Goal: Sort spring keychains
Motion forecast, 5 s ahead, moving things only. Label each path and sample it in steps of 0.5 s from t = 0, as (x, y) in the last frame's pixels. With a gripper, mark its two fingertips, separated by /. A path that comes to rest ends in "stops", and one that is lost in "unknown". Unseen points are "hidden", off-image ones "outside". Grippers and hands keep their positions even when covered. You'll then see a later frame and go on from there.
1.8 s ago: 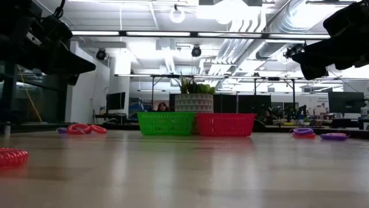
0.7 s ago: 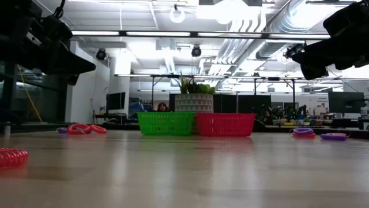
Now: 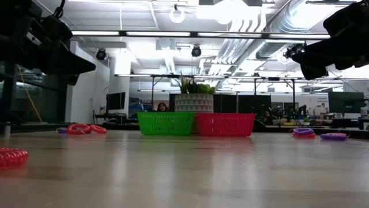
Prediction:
robot's left gripper: (92, 70)/(92, 70) (92, 70)/(92, 70) (92, 70)/(92, 70) (92, 70)/(92, 70) (98, 49)/(98, 49) (98, 59)/(98, 59) (84, 91)/(87, 91) (69, 102)/(75, 105) (66, 111)/(74, 113) (69, 121)/(77, 123) (67, 126)/(75, 127)

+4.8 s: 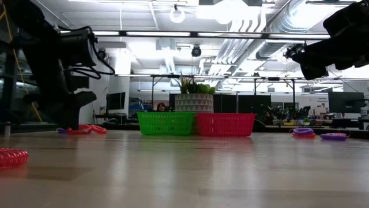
red spring keychain: (78, 129) (77, 129) (82, 116) (88, 102) (110, 81) (138, 90) (159, 100) (160, 112) (159, 130) stops
robot's left gripper: (67, 125)/(75, 126) (68, 128)/(72, 128) (69, 128)/(69, 128) (83, 99)/(83, 99) (106, 81)/(106, 81) (135, 88)/(135, 88) (154, 98)/(154, 98) (155, 107)/(155, 108) (151, 105)/(152, 108) (121, 95)/(124, 96) (99, 105)/(99, 107)

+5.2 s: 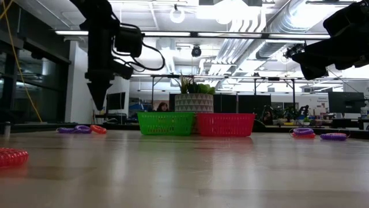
red spring keychain: (98, 129) (98, 129) (98, 129) (98, 129) (98, 129) (98, 130) (100, 128) (111, 114) (134, 94) (159, 82) (165, 91)
robot's left gripper: (99, 106)/(99, 108) (103, 109)/(96, 111) (108, 115)/(100, 117) (107, 120)/(99, 121) (107, 125)/(98, 126) (103, 130)/(95, 131) (99, 130)/(98, 130) (108, 111)/(108, 111) (135, 92)/(135, 92) (156, 85)/(156, 85) (161, 95)/(161, 95)

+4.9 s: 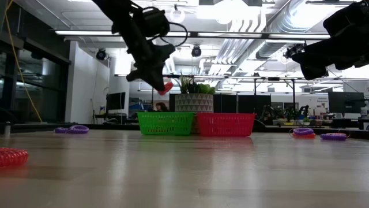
red spring keychain: (165, 88) (164, 99) (163, 111) (163, 118) (162, 125) (162, 129) stops
robot's left gripper: (160, 91)/(160, 91) (159, 101)/(160, 100) (154, 102)/(160, 100) (146, 91)/(146, 91) (118, 96)/(118, 96) (82, 108)/(82, 108) (74, 111)/(82, 112) (77, 116)/(85, 119) (79, 122)/(85, 126) stops

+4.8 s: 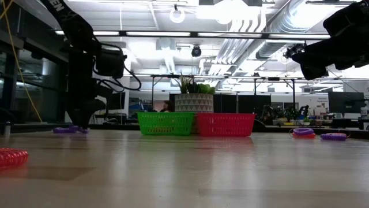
purple spring keychain: (79, 129) (82, 131) (83, 131) (85, 131) (90, 123) (102, 111) (129, 95) (167, 83) (202, 80) (213, 90) hidden
robot's left gripper: (76, 124)/(81, 129) (80, 122)/(85, 126) (78, 128)/(82, 132) (80, 131)/(81, 132) (84, 126)/(84, 126) (100, 108)/(100, 108) (131, 92)/(131, 92) (165, 81)/(165, 81) (198, 76)/(198, 76) (211, 86)/(211, 86) (211, 91)/(211, 91)

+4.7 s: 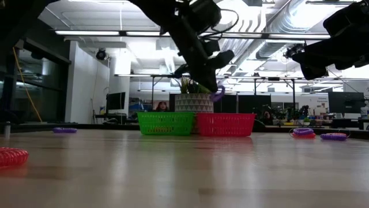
robot's left gripper: (212, 88)/(212, 88) (210, 92)/(211, 91) (207, 92)/(214, 92) (191, 82)/(197, 82) (149, 88)/(155, 87) (97, 103)/(103, 103) (64, 116)/(69, 117) (63, 120)/(68, 121) (63, 128)/(67, 130) (63, 131)/(66, 133) (64, 132)/(64, 132)

